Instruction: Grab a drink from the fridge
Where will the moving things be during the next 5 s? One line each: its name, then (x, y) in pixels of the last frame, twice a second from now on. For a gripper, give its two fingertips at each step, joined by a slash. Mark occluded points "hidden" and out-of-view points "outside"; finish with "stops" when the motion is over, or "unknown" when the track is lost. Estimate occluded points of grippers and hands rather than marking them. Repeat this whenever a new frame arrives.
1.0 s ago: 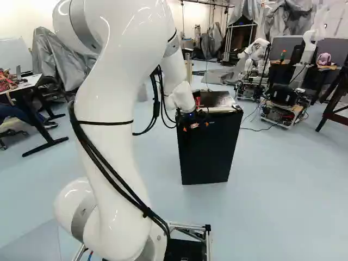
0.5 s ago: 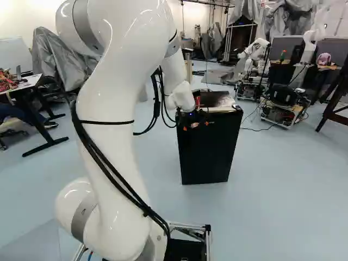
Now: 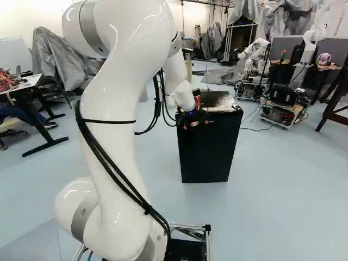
robot gripper: (185, 128)/(207, 122) (185, 127)/(207, 122) (185, 129)/(207, 125) (183, 131)/(206, 126) (181, 128)/(204, 124) (179, 120)/(203, 118) (180, 109)/(203, 108) (183, 103)/(204, 103) (185, 102)/(205, 102) (187, 101)/(205, 101) (189, 100)/(205, 100)

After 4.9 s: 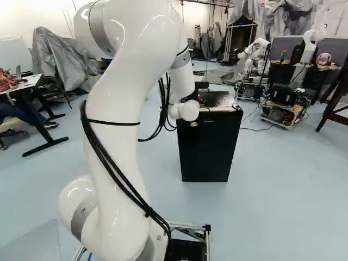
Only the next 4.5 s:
red soda can: (196, 101) hidden hidden hidden (187, 97) (183, 99) (172, 106) (164, 115) (162, 119) (160, 123)
robot gripper: (189, 101)/(205, 101) (190, 98)/(203, 98) (191, 96)/(202, 96) (189, 95)/(199, 96) (184, 97)/(194, 97) (178, 100)/(188, 101) (167, 107)/(178, 107) (158, 115)/(171, 115) (156, 120)/(169, 120) (154, 124)/(167, 124)

